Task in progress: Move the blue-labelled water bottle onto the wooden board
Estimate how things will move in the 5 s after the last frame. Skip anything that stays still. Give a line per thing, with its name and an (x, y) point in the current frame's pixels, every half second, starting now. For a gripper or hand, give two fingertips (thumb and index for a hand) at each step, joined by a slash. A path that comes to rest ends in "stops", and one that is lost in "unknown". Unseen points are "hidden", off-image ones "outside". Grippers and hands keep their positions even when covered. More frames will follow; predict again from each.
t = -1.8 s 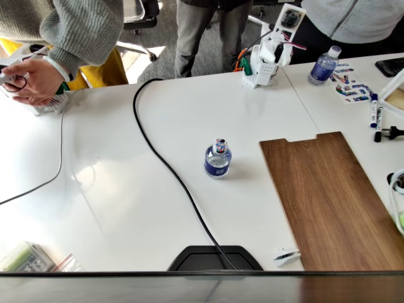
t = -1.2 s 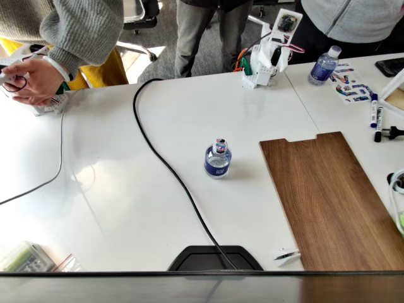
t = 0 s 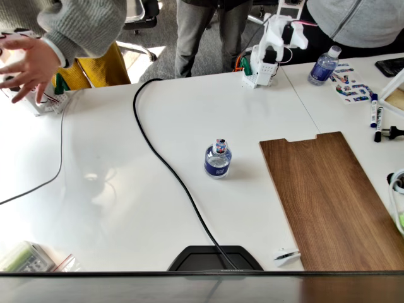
white robot gripper: (278, 61)/(304, 48) (284, 33)/(310, 35) (276, 54)/(304, 59) (262, 67)/(291, 74) (245, 88)/(274, 96) (229, 107)/(259, 117) (221, 111)/(250, 124) (214, 121)/(242, 134) (209, 135)/(237, 149) (206, 146)/(233, 158) (206, 151)/(232, 162)
human hand: (1, 44)/(0, 71) (0, 27)/(0, 47) (0, 28)/(0, 49) (0, 36)/(0, 54) (0, 41)/(0, 57) outside outside outside outside outside outside

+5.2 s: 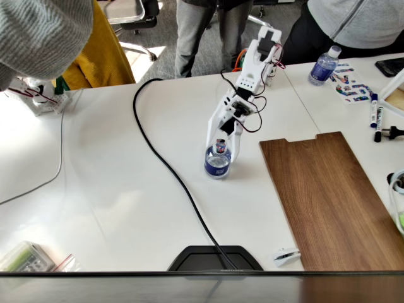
blue-labelled water bottle with stickered cap: (218, 160) (218, 160) (218, 160) (218, 160) (217, 161) (218, 158) (240, 138) (265, 122) (296, 125) (325, 128) (338, 129)
white robot gripper: (206, 152)/(232, 162) (206, 154)/(233, 164) (206, 155)/(233, 165) (207, 158)/(235, 168) (207, 158)/(223, 165) (207, 157)/(222, 163) (234, 126)/(253, 132) (265, 102)/(286, 108) (307, 107)/(327, 111) (346, 111)/(365, 113) (363, 111)/(380, 112)
human hand: outside outside outside outside outside outside outside outside outside (0, 62)/(0, 77) (0, 71)/(2, 89)

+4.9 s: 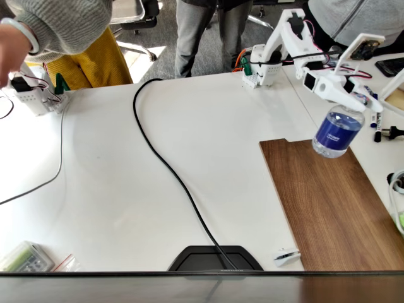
blue-labelled water bottle with stickered cap: (339, 128) (336, 132) (333, 141) (326, 148) (320, 152) (314, 157) (309, 160) stops
white robot gripper: (364, 110)/(381, 111) (359, 116)/(374, 117) (355, 127)/(371, 128) (338, 139)/(355, 136) (331, 146)/(348, 144) (324, 153)/(340, 151) (321, 159)/(336, 158) (321, 159)/(343, 156) (316, 159)/(341, 155) (314, 157)/(339, 151) (320, 150)/(345, 145)
human hand: (0, 69)/(1, 87) (0, 76)/(6, 96) (0, 79)/(11, 102) (0, 85)/(5, 107) (0, 88)/(9, 110) (0, 90)/(13, 114) (1, 92)/(17, 116) (0, 92)/(15, 116) (0, 89)/(14, 112) (0, 84)/(14, 107) (0, 77)/(16, 102)

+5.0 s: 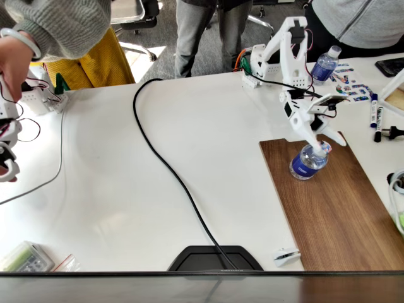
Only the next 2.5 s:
white robot gripper: (320, 150)/(345, 145) (332, 140)/(356, 134) (335, 124)/(357, 122) (313, 112)/(339, 113) (300, 93)/(330, 99) (295, 69)/(325, 78)
human hand: (0, 77)/(16, 102) (0, 68)/(17, 95) (0, 60)/(14, 83) (0, 51)/(12, 74) (0, 41)/(15, 67) (2, 41)/(17, 67)

